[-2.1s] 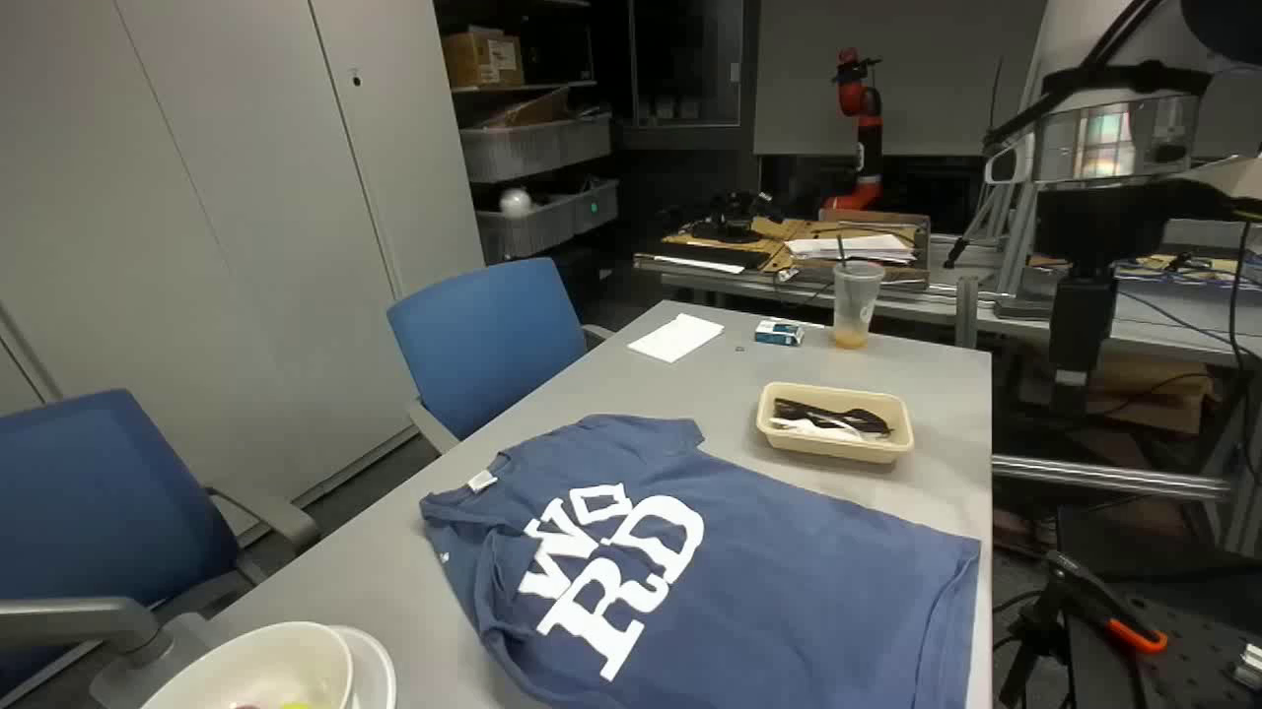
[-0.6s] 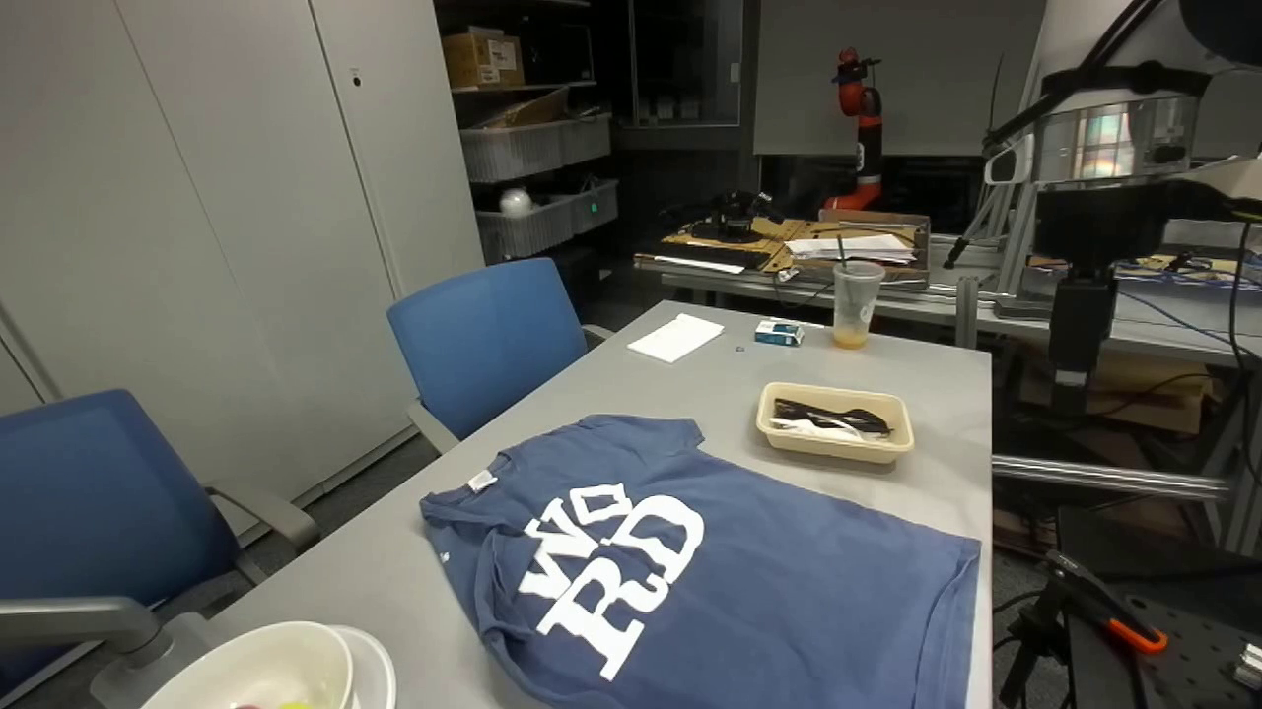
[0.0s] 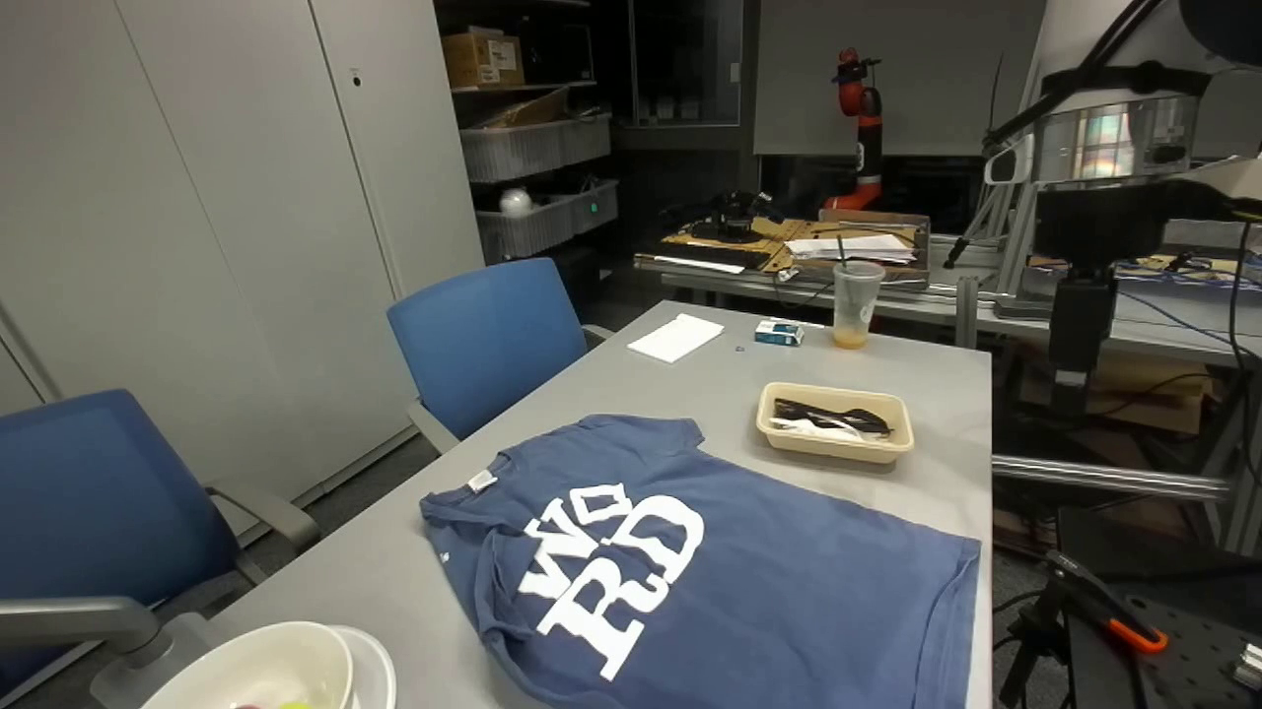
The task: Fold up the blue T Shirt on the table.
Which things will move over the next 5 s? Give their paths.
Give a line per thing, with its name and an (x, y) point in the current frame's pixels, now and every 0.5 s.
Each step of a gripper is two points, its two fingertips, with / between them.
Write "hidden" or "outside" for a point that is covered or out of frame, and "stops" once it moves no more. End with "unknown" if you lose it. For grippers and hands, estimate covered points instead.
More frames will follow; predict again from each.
gripper: (1079, 375)/(1069, 408) (1079, 375)/(1069, 408) (1075, 391)/(1070, 433) (1043, 471)/(1064, 542) (976, 584)/(1027, 698) (952, 635)/outside (926, 640)/outside (908, 666)/outside outside outside outside

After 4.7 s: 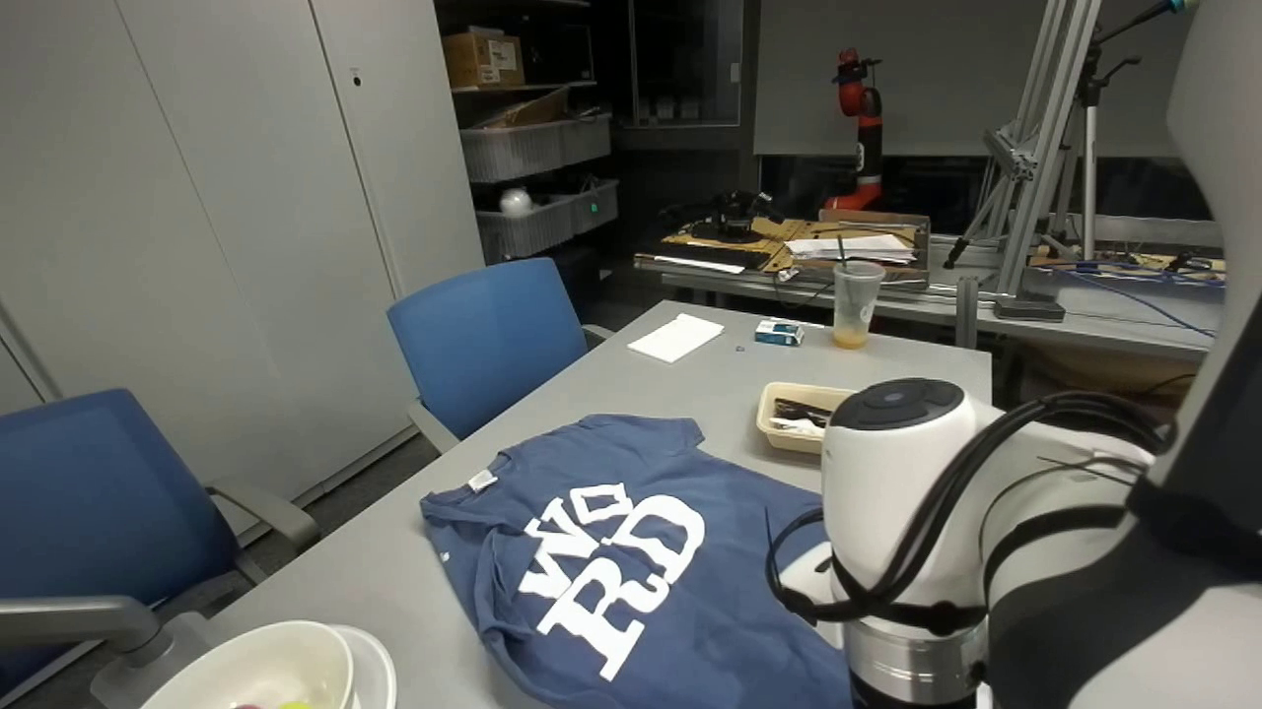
blue printed T-shirt: (710, 579) (712, 581) (719, 587) (731, 594) (719, 587) (680, 583) (631, 583) (605, 576) (593, 585) stops
gripper: outside outside outside outside (837, 653)/(844, 669) (659, 567)/(663, 581) (557, 522)/(558, 536) (503, 510)/(501, 524) (509, 530)/(500, 568) (552, 556)/(525, 658) (634, 608)/outside

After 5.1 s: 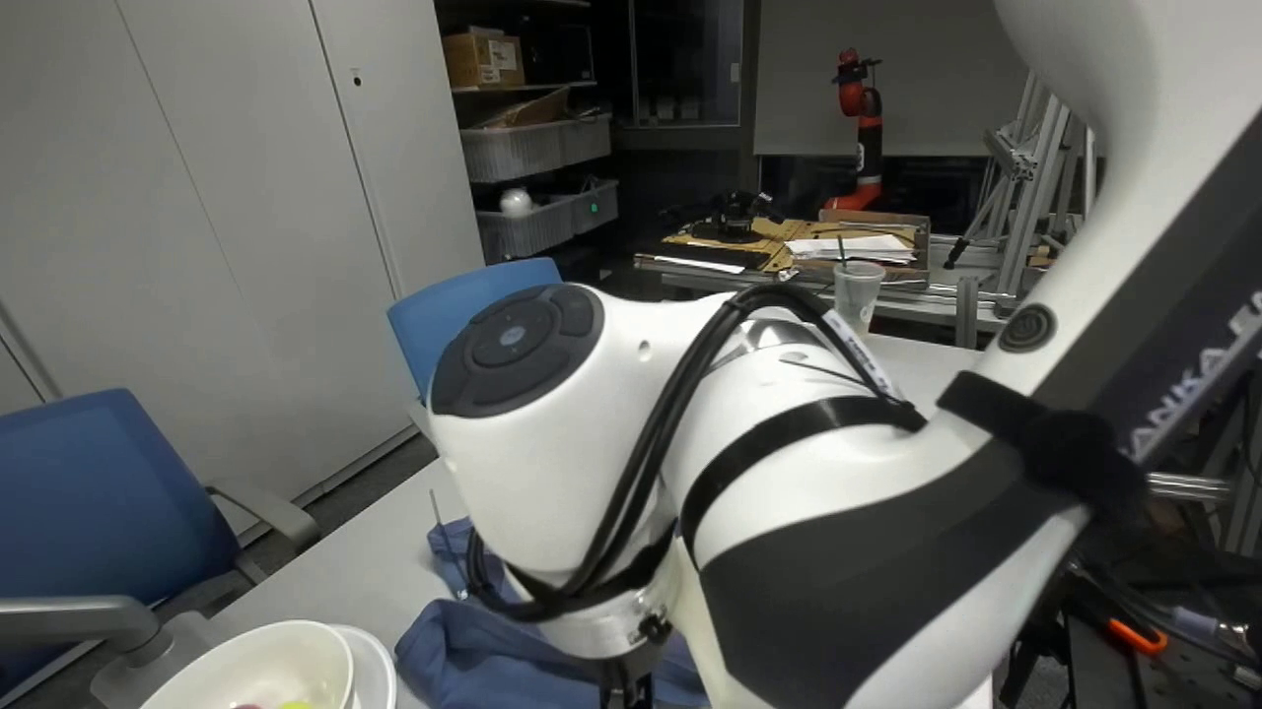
gripper: (646, 622)/outside (654, 649)/outside (665, 639)/outside (717, 618)/outside (748, 589)/(739, 692) (744, 560)/(731, 652) (718, 587)/(694, 677) (720, 585)/(696, 675) (730, 577)/(707, 662) (718, 584)/(711, 670) (711, 609)/(713, 700)

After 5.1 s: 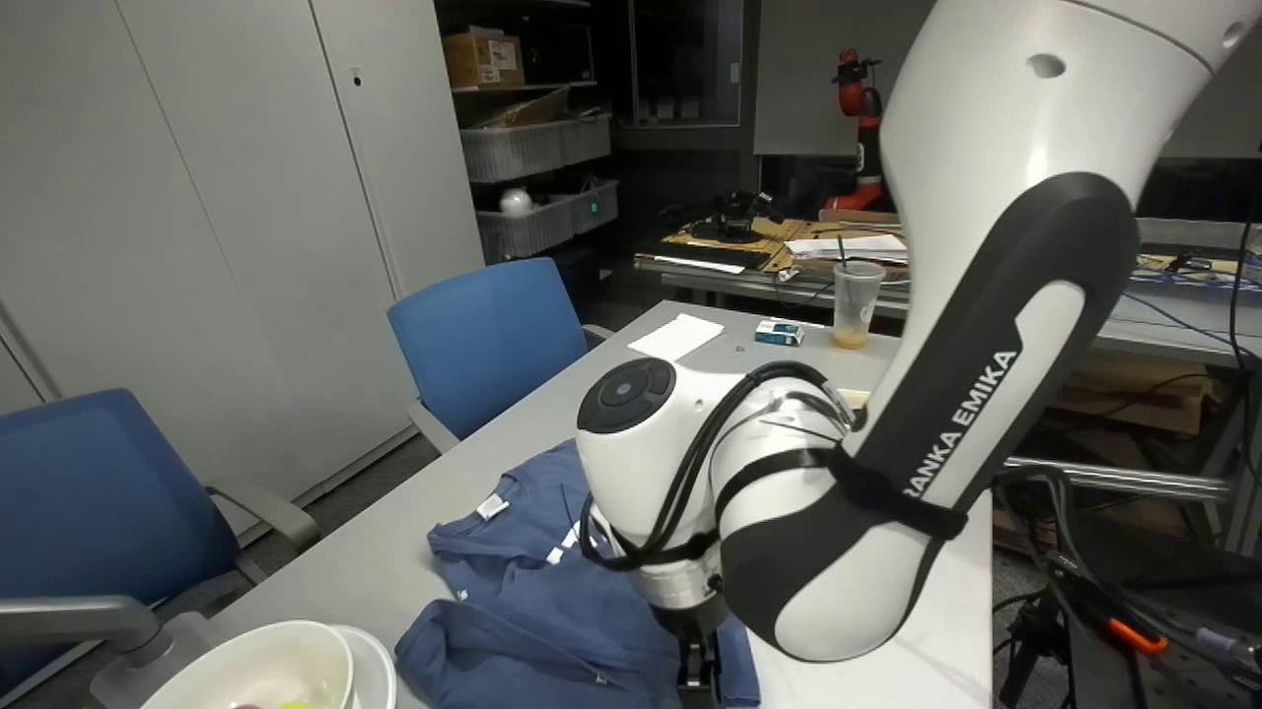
blue printed T-shirt: (592, 587) (592, 587) (592, 585) (597, 579) (606, 570) (606, 560) (601, 555) (599, 557) (594, 553) (594, 567) (594, 567)
gripper: (711, 616)/(713, 707) (710, 651)/outside (706, 668)/(706, 682) (749, 611)/(749, 624) (776, 477)/(774, 489) (702, 394)/(698, 403) (654, 366)/(649, 374) (640, 355)/(634, 363) (594, 355)/(587, 363) (593, 362)/(558, 397) (596, 460)/(541, 524)

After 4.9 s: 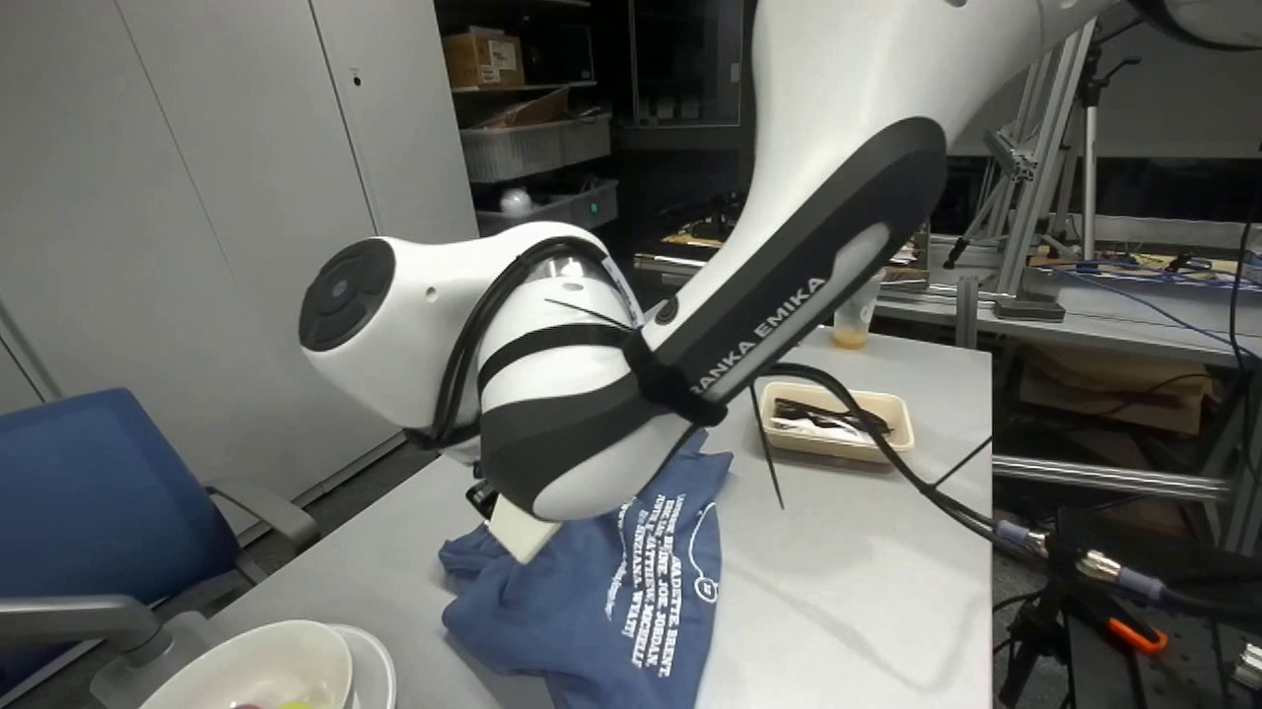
gripper: (592, 441)/(538, 501) (620, 557)/(562, 642) (623, 555)/(565, 639) (625, 551)/(565, 634) (604, 561)/(537, 648) (635, 573)/(576, 653) (609, 596)/(550, 677) (599, 625)/outside (604, 612)/(558, 681) (587, 631)/(572, 653) (571, 653)/(566, 660)

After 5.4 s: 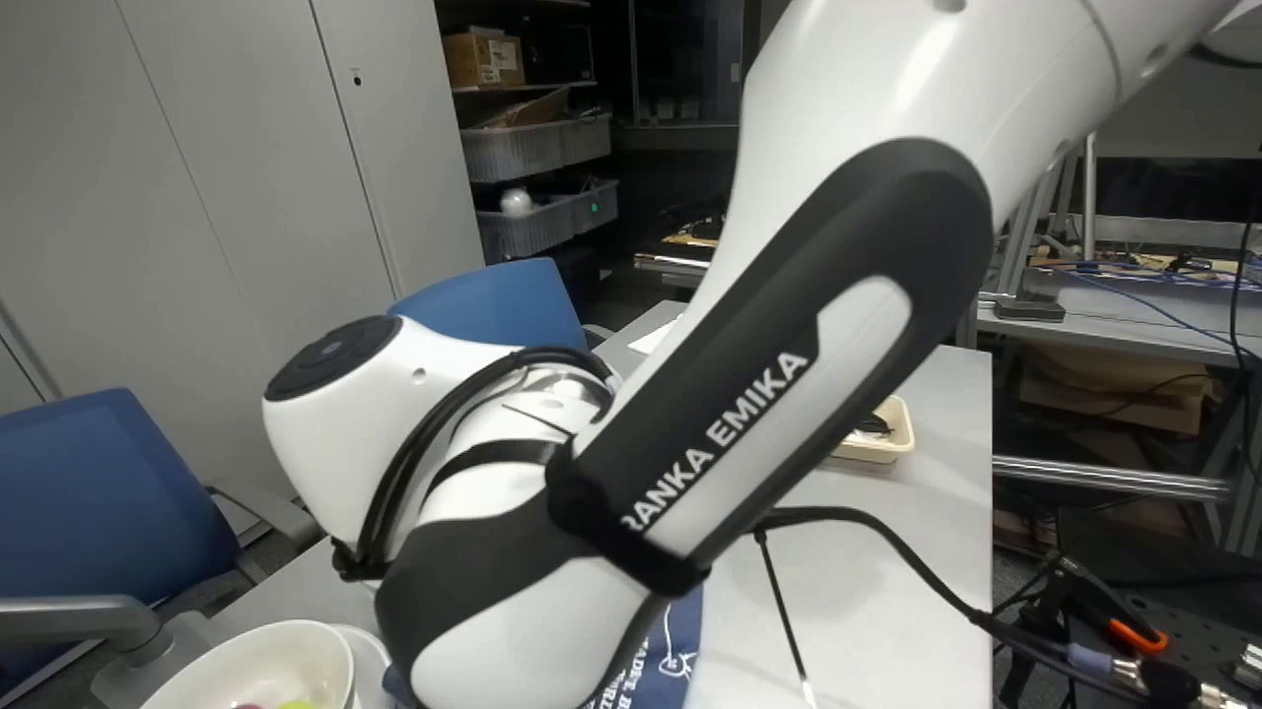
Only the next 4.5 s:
blue printed T-shirt: (568, 591) (548, 584) (583, 541) (599, 540) stops
gripper: (526, 695)/(520, 703) (523, 572)/(516, 579) (604, 437)/(599, 442) (657, 413)/(627, 437) (667, 403)/(606, 450) (664, 410)/(595, 465) (713, 402)/(641, 472) (775, 351)/(721, 434) (776, 322)/(730, 400) (767, 331)/(717, 397)

